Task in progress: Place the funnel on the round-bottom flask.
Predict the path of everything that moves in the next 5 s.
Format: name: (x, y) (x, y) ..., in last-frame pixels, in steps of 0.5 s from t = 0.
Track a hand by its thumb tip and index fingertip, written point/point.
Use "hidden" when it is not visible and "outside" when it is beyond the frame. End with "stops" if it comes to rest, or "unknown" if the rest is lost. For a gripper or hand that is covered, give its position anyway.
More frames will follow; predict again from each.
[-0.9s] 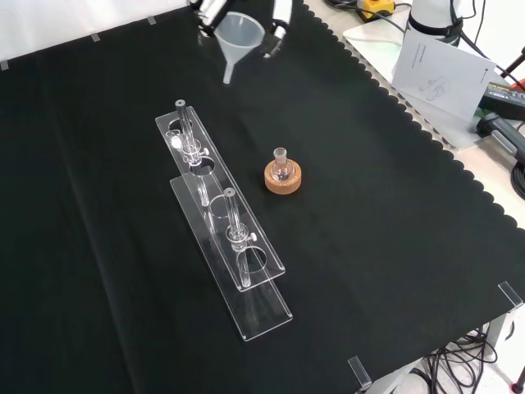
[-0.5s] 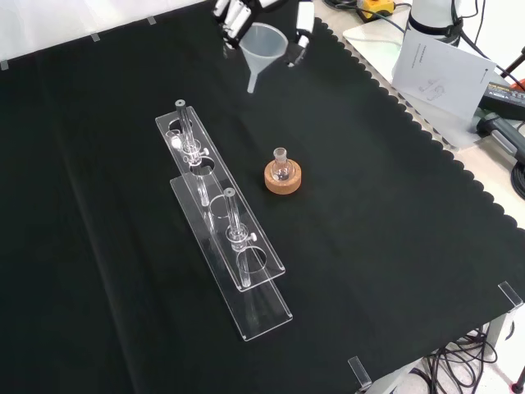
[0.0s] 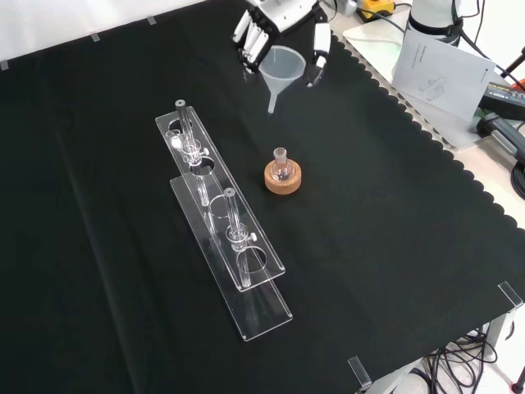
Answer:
translucent plastic funnel: (281, 71) (286, 95) (287, 111) (285, 115) (285, 121) (285, 126) (284, 132) (284, 134) stops
five-fingered robot hand: (309, 84)/(251, 78) (314, 108)/(257, 106) (315, 123)/(259, 122) (313, 127)/(258, 127) (311, 134)/(257, 135) (312, 139)/(258, 140) (312, 144)/(257, 145) (311, 146)/(257, 147) (311, 146)/(257, 149) stops

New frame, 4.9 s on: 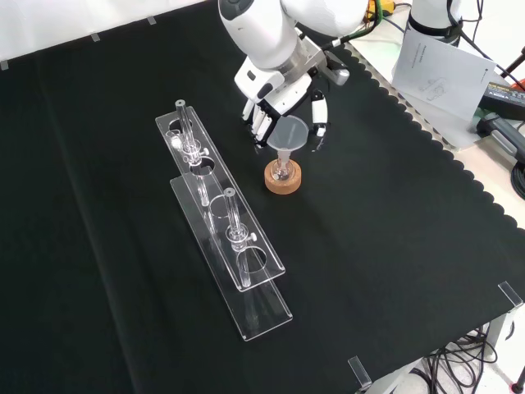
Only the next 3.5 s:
five-fingered robot hand: (314, 149)/(260, 152) (312, 147)/(255, 151) (311, 144)/(252, 149) (311, 140)/(250, 146) (311, 136)/(248, 142) (310, 128)/(248, 133) (312, 114)/(251, 117) (314, 105)/(253, 106)

